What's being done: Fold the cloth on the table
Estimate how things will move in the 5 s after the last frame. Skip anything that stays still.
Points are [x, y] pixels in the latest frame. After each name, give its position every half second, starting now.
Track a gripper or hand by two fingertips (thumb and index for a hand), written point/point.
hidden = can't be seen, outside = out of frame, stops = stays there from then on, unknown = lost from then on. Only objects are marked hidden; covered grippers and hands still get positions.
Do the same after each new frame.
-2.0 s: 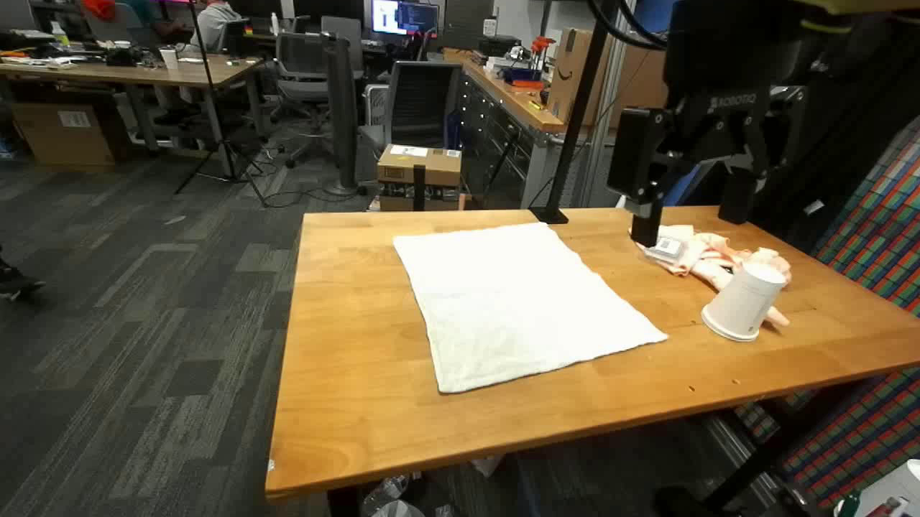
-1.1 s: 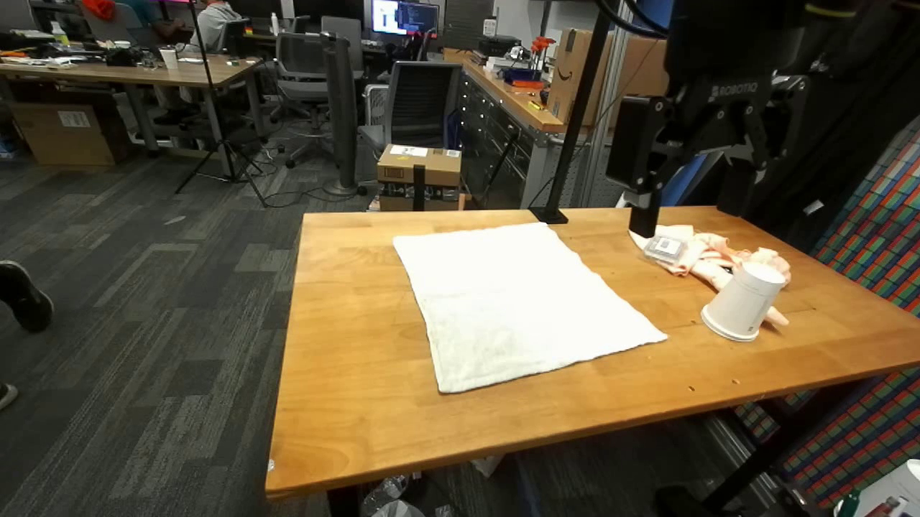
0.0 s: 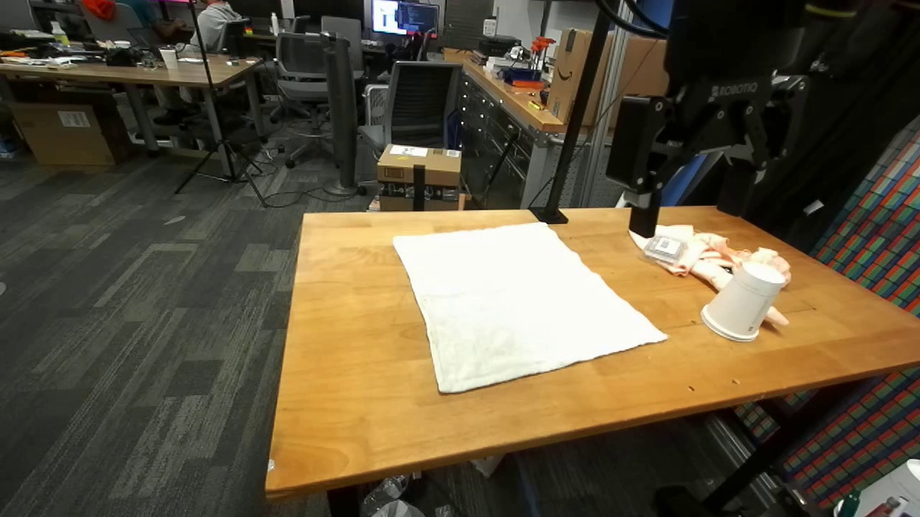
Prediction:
white cloth: [513, 300] [513, 300] [513, 300] [513, 300] [513, 300] [513, 300] [513, 300] [512, 300] [516, 306] [548, 328] [554, 339]
gripper: [729, 210]/[647, 231] [729, 214]/[648, 236] [676, 228]/[613, 255] [672, 259]/[619, 277] [671, 284]/[621, 292] [662, 307]/[614, 313] [660, 328]/[613, 332] [650, 338]/[612, 339] [636, 350]/[624, 352] [686, 363]/[683, 364] [684, 338]/[680, 339]

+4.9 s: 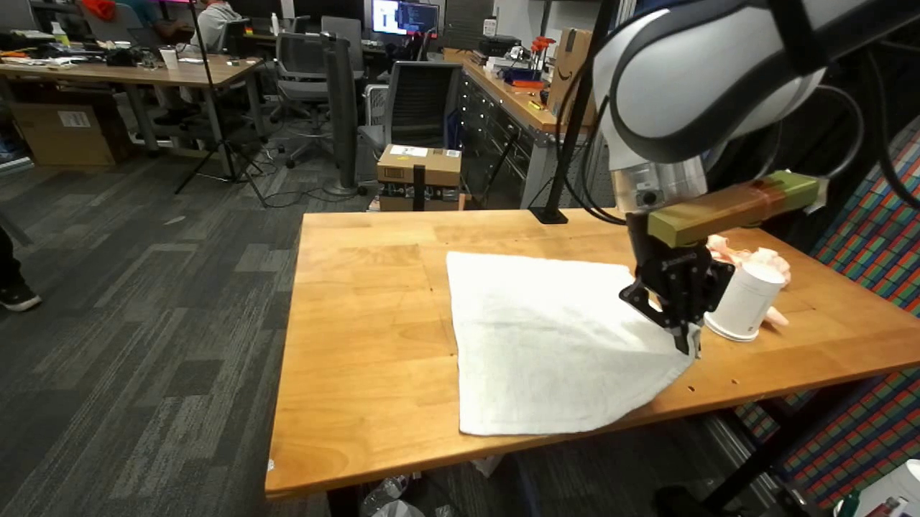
white cloth: [558, 339] [529, 336] [519, 327] [513, 307] [502, 300] stops
aluminium bar frame: [4, 201] [8, 215] [14, 218] [18, 220] [24, 221] [96, 203] [179, 181] [253, 165] [318, 155] [382, 146] [455, 133]
gripper: [692, 347]/[689, 348] [591, 287]/[588, 288] [542, 269]/[539, 270] [504, 243]/[502, 244] [472, 230]/[469, 230] [491, 235]/[488, 235] [474, 230]/[471, 230] [460, 261]/[458, 261] [457, 269]/[454, 270] [474, 241]/[448, 247] [515, 233]/[474, 240]

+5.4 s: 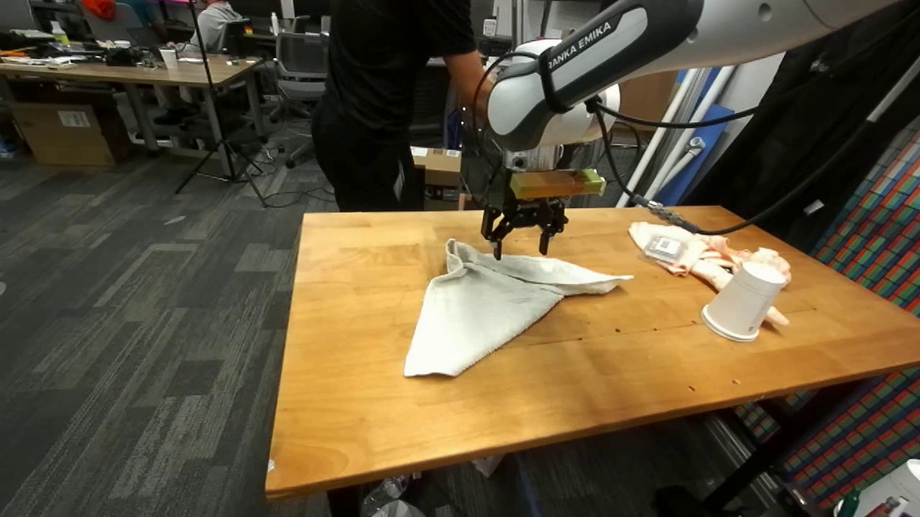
aluminium bar frame: [515, 122] [545, 118] [542, 115] [523, 115] [503, 115] [488, 115] [481, 115] [481, 115] [488, 115] stops
human hand: outside outside [546, 135]/[545, 148] [531, 135]/[530, 148] [515, 135]/[515, 148] [502, 135]/[502, 148] [493, 136]/[493, 150] [487, 137]/[486, 152] [483, 137]/[480, 154] [447, 138]/[442, 154] [372, 139]/[366, 151]
gripper: [542, 253]/[500, 259] [579, 281]/[535, 286] [579, 281]/[532, 275] [593, 275]/[545, 271] [618, 270]/[570, 267] [626, 272]/[577, 269] [627, 281]/[580, 278] [615, 294]/[571, 291] [598, 293]/[580, 292] [593, 285]/[588, 285] [583, 242]/[577, 243]

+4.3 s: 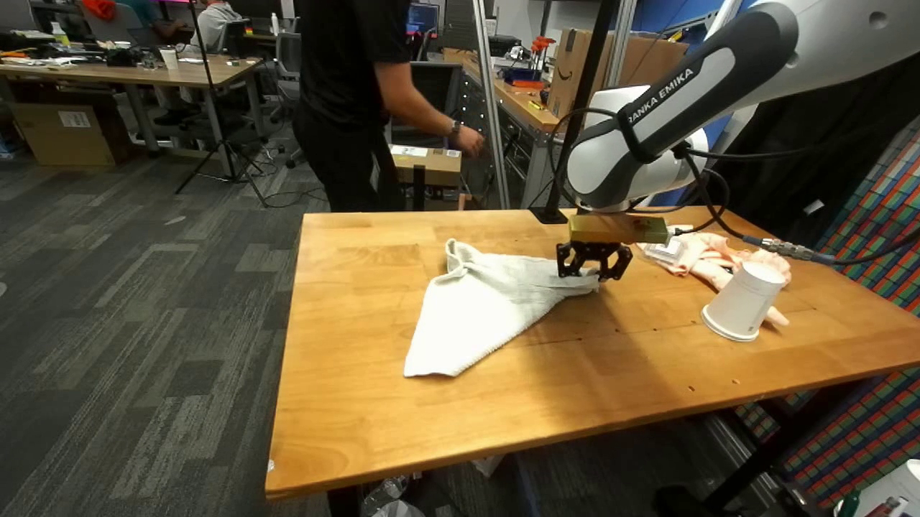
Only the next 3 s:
white cloth: [492, 302] [487, 298] [483, 295] [469, 309] [461, 329] stops
human hand: [482, 138]/[477, 155] [407, 138]/[401, 153] [332, 139]/[325, 150] [339, 125]/[333, 134] outside outside outside
gripper: [590, 292]/[585, 291] [592, 264]/[587, 265] [561, 223]/[555, 224] [488, 256]/[481, 258] [456, 294]/[437, 300] [472, 285]/[414, 303] [480, 289]/[412, 310]

